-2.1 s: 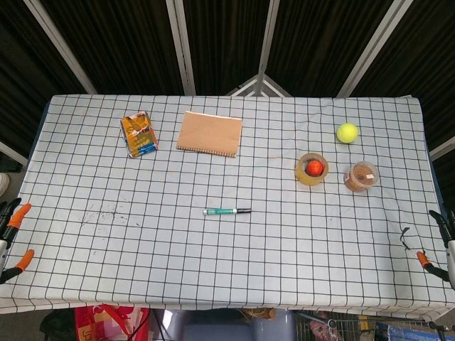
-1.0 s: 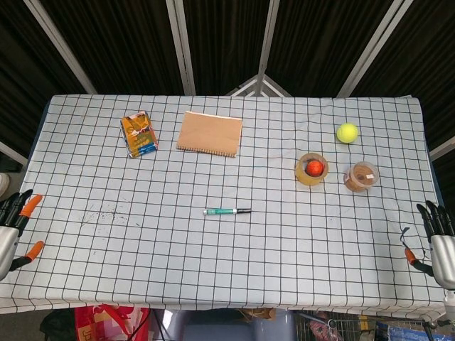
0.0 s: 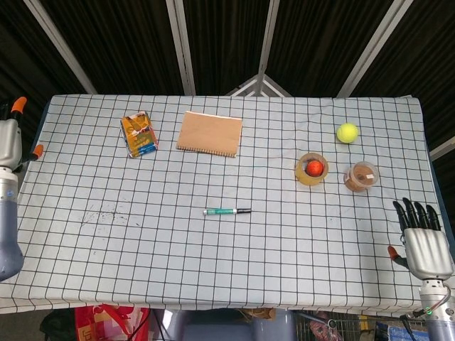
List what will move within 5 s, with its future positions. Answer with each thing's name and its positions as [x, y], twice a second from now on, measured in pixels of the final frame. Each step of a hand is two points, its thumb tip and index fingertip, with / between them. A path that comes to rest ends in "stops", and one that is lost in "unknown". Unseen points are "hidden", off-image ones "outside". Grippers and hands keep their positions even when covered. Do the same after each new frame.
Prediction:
left robot hand: [41, 146]/[24, 98] [82, 122]/[55, 78] [181, 143]/[171, 99] [211, 180]/[210, 147] [210, 205]/[213, 180] [211, 213]/[215, 193] [216, 218]/[220, 201] [219, 218]/[222, 205] [217, 216]/[219, 206] stops
right robot hand: [390, 247]/[395, 202] [389, 246]/[395, 200] [389, 248]/[394, 203] [386, 249]/[392, 206] [385, 251]/[389, 207] [384, 254]/[389, 211] [386, 257]/[391, 215] [388, 258]/[392, 217] [387, 256]/[392, 214] stops

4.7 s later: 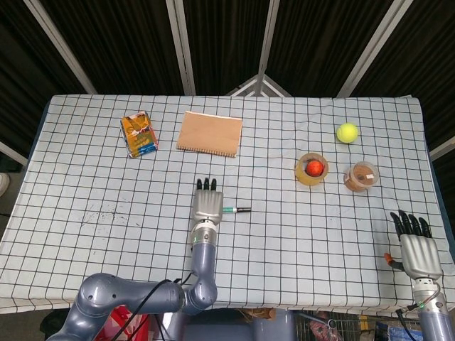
green and white marker: [223, 210] [223, 211] [224, 211] [230, 208] [239, 201] [247, 203] [251, 205] stops
black marker cap: [244, 210] [244, 212] [246, 213] [253, 209] [264, 203] [273, 205] [277, 207] stops
left robot hand: [214, 214]/[216, 207] [215, 215]/[217, 207] [216, 215]/[218, 207] [220, 212]/[222, 205] [230, 206]/[232, 198] [239, 207]/[241, 199] [243, 209]/[245, 202] stops
right robot hand: [386, 254]/[391, 212] [386, 255]/[391, 213] [385, 255]/[390, 214] [380, 253]/[384, 212] [352, 233]/[353, 194] [298, 222]/[295, 190] [281, 219]/[279, 194] [277, 217]/[276, 196] [278, 215]/[278, 201] [278, 213]/[279, 203] [278, 214]/[280, 206]

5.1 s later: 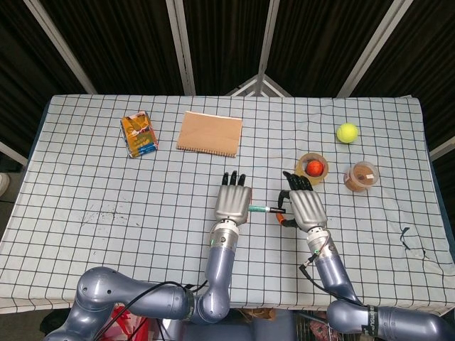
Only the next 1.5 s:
green and white marker: [252, 208] [248, 207] [234, 201] [237, 196]
black marker cap: [278, 210] [287, 209] [304, 207] [320, 197]
left robot hand: [244, 212]/[246, 205] [237, 211]/[239, 203] [224, 207]/[227, 190] [223, 204]/[229, 167]
right robot hand: [278, 214]/[280, 207] [287, 212]/[289, 205] [309, 214]/[307, 192] [314, 210]/[321, 173]

